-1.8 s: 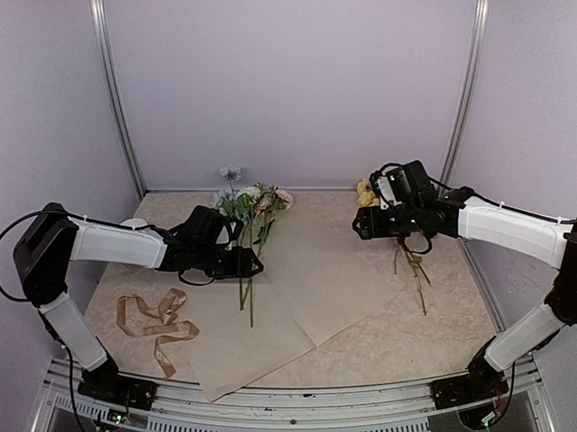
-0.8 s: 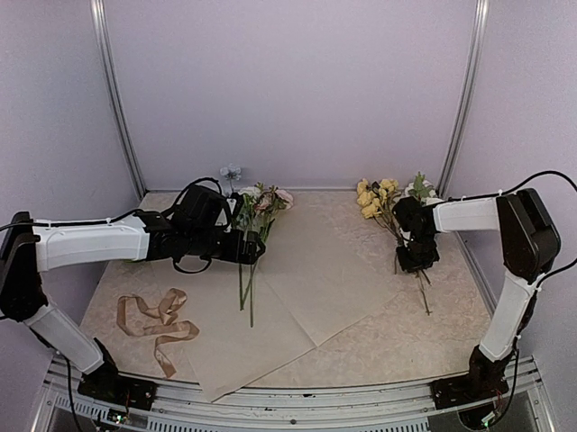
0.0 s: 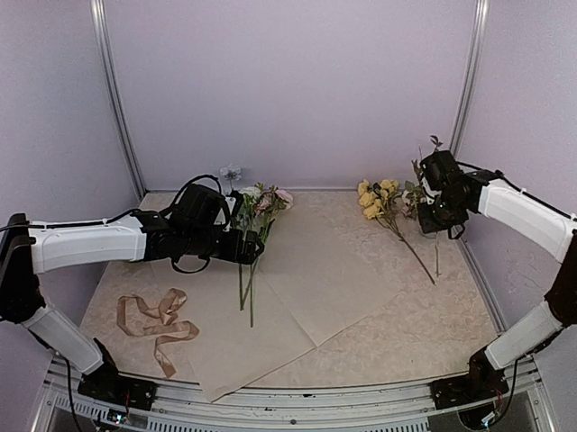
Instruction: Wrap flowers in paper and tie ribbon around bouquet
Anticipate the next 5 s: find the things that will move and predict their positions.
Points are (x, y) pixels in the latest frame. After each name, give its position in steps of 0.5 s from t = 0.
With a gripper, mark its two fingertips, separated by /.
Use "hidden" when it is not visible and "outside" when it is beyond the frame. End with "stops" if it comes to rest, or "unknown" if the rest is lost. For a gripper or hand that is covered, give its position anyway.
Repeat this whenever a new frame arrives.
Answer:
dusty pink rose stem: (428, 196) (427, 157) (435, 138) (397, 118) (354, 145) (313, 186) (272, 228) stops
cream rose spray with leaves: (417, 198) (405, 187) (411, 185) (391, 226) (384, 239) (382, 239) (381, 239) (380, 239) (381, 240) (369, 234) (329, 218)
robot's left gripper: (230, 243)/(263, 248) (230, 242)/(262, 248) (229, 241)/(261, 247) (270, 230)/(295, 247) (284, 164)/(302, 180) (234, 206)/(260, 209) (193, 248)/(223, 243) (196, 246)/(227, 242) (196, 242)/(226, 238) (196, 238)/(227, 236) (236, 211)/(262, 259)
robot's right gripper: (432, 223)/(432, 222) (433, 179)/(433, 179) (440, 170)/(441, 170) (418, 168)/(418, 168) (398, 178)/(398, 177) (289, 195)/(290, 195) (255, 247)/(280, 252) (353, 205)/(371, 204) (369, 244)/(383, 239) (386, 237)/(386, 237) (346, 218)/(346, 218)

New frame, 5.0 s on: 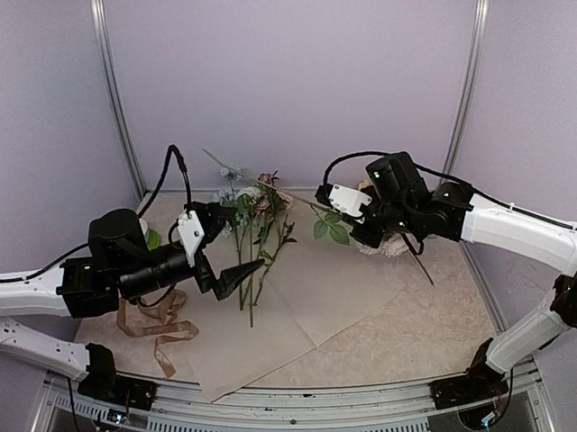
cream rose spray with leaves: (329, 216) (325, 256) (311, 245) (258, 195) (231, 222) (250, 240) (251, 241) (251, 250) stops
yellow flower stem: (390, 221) (390, 221) (390, 221) (390, 221) (390, 221) (390, 221) (390, 221) (390, 221) (390, 221) (394, 222) (376, 193)
robot's left gripper: (236, 211)/(262, 259) (237, 230)/(253, 278) (240, 243)/(245, 254) (223, 230)/(231, 231) (227, 255)/(233, 250) (234, 267)/(255, 250) (227, 260)/(252, 245) (245, 249)/(276, 243) (188, 262)/(208, 255) (196, 283)/(208, 279) (206, 270)/(225, 267)
robot's right gripper: (346, 218)/(346, 218) (319, 253)/(319, 253) (313, 242)/(313, 241) (316, 225)/(337, 175) (323, 218)/(353, 179) (336, 215)/(367, 190) (355, 242)/(386, 228) (360, 245)/(388, 233) (399, 235)/(418, 230) (402, 242)/(407, 241) (400, 227)/(401, 226)

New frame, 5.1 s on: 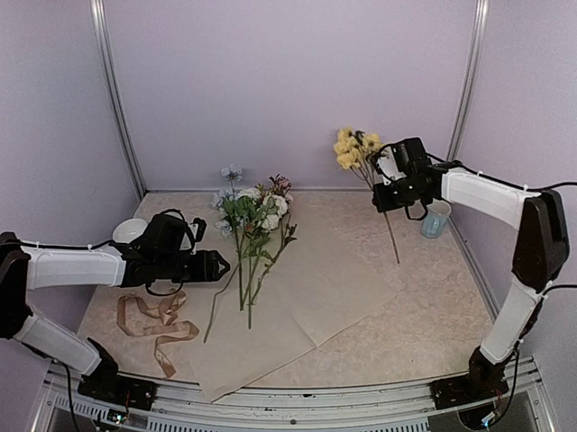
dusty pink rose stem: (277, 230) (277, 230) (277, 230) (279, 231) (279, 231) (280, 231) (280, 231) (280, 231) (291, 233) (321, 240) (338, 243)
cream rose spray with leaves: (252, 251) (252, 251) (253, 247) (251, 241) (251, 242) (250, 243) (250, 243) (250, 243) (261, 245) (293, 253) (310, 257)
yellow flower stem: (369, 181) (294, 212) (265, 208) (257, 203) (254, 209) (250, 215) (248, 219) (248, 219) (258, 221) (286, 229) (301, 232)
blue flower stem: (233, 225) (233, 225) (233, 225) (232, 225) (231, 227) (229, 229) (228, 230) (228, 230) (238, 233) (266, 240) (281, 243)
white flower stem: (249, 246) (249, 246) (249, 246) (249, 246) (249, 246) (249, 246) (249, 246) (249, 246) (259, 248) (290, 257) (307, 261)
pale pink flower stem: (266, 230) (266, 230) (266, 230) (266, 230) (266, 231) (266, 232) (266, 232) (266, 232) (276, 235) (306, 242) (322, 246)
peach wrapping paper: (268, 293) (268, 293) (268, 293) (268, 293) (268, 293) (268, 293) (267, 293) (266, 293) (275, 295) (304, 301) (321, 304)
robot's left gripper: (208, 269)/(229, 267) (232, 274)/(240, 275) (240, 269)/(241, 268) (246, 263)/(246, 262) (241, 268)/(248, 263) (228, 259)/(249, 251) (193, 264)/(219, 254) (203, 273)/(226, 264) (201, 273)/(226, 266) (198, 272)/(224, 267) (193, 272)/(221, 268)
robot's right gripper: (375, 203)/(376, 203) (295, 233)/(296, 233) (262, 230)/(263, 230) (252, 230)/(256, 232) (256, 229)/(272, 233) (337, 239)/(369, 237) (361, 296)/(389, 287) (340, 285)/(355, 283) (357, 276)/(357, 276) (406, 287)/(406, 287) (407, 283)/(419, 286)

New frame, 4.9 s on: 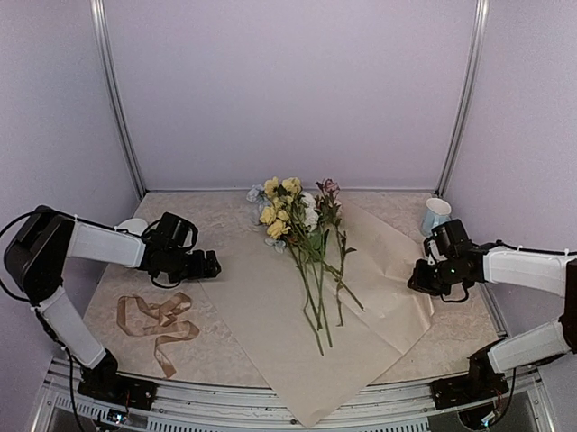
peach wrapping paper: (320, 304) (326, 304) (326, 304) (326, 304) (326, 304) (326, 304) (326, 303) (326, 303) (326, 293) (326, 286) (326, 282)
robot's left gripper: (191, 274)/(220, 269) (201, 265)/(227, 261) (196, 260)/(223, 256) (203, 253)/(232, 254) (210, 235)/(242, 242) (216, 248)/(247, 257) (220, 255)/(251, 265) (223, 257)/(253, 270) (257, 279)/(272, 306) (287, 301)/(294, 334) (291, 300)/(295, 318)
robot's right gripper: (409, 283)/(416, 285) (410, 237)/(441, 241) (353, 284)/(361, 282) (325, 297)/(330, 296) (310, 331)/(326, 315) outside/(310, 409) (319, 427)/(311, 399) (316, 400)/(316, 400) (316, 345)/(316, 345) (322, 302)/(322, 302) (317, 276)/(317, 276)

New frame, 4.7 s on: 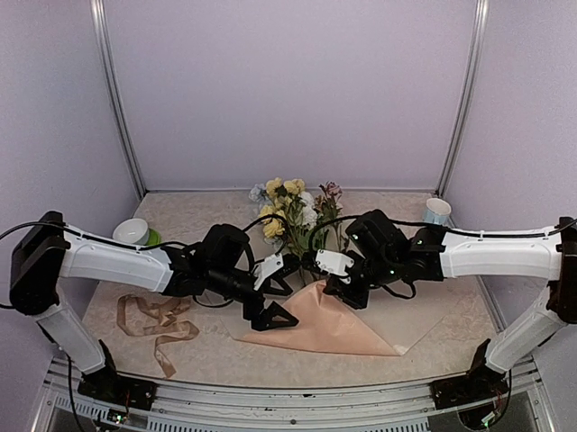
robot's left gripper: (290, 293)/(296, 322) (291, 301)/(293, 307) (290, 306)/(290, 306) (295, 303)/(295, 303) (282, 292)/(292, 306) (297, 314)/(302, 321) (260, 326)/(265, 330) (226, 322)/(231, 325) (277, 299)/(282, 303) (267, 321)/(271, 324) (266, 323)/(270, 325)
robot's right gripper: (324, 292)/(324, 292) (318, 273)/(318, 273) (333, 300)/(350, 279) (355, 322)/(359, 320) (358, 325)/(358, 325) (364, 322)/(364, 322) (365, 322)/(365, 322) (364, 322)/(364, 322) (364, 322)/(364, 322) (364, 320)/(364, 320) (370, 281)/(395, 276)

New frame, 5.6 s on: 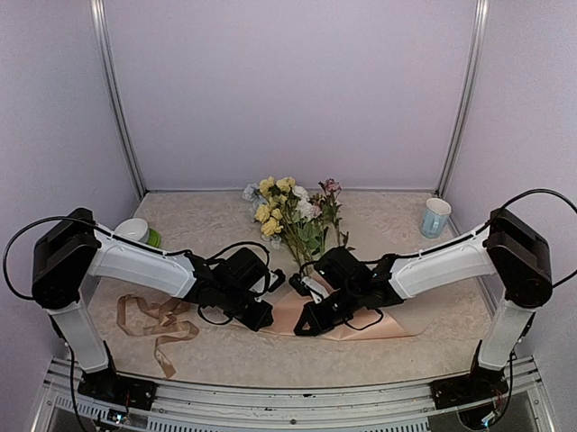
robot's left gripper: (266, 324)/(270, 326) (266, 323)/(269, 326) (266, 324)/(269, 326) (266, 324)/(269, 326) (266, 323)/(269, 326) (265, 324)/(268, 326) (265, 324)/(268, 325) (265, 323)/(268, 325) (265, 323)/(268, 325) (276, 327)/(279, 330) (287, 343)/(290, 346)
robot's right gripper: (296, 332)/(296, 332) (325, 341)/(325, 341) (368, 342)/(368, 342) (391, 318)/(391, 318) (328, 330)/(328, 330) (364, 338)/(364, 338) (397, 337)/(397, 337) (411, 333)/(411, 333) (361, 311)/(361, 311) (341, 334)/(341, 334) (342, 334)/(342, 334)

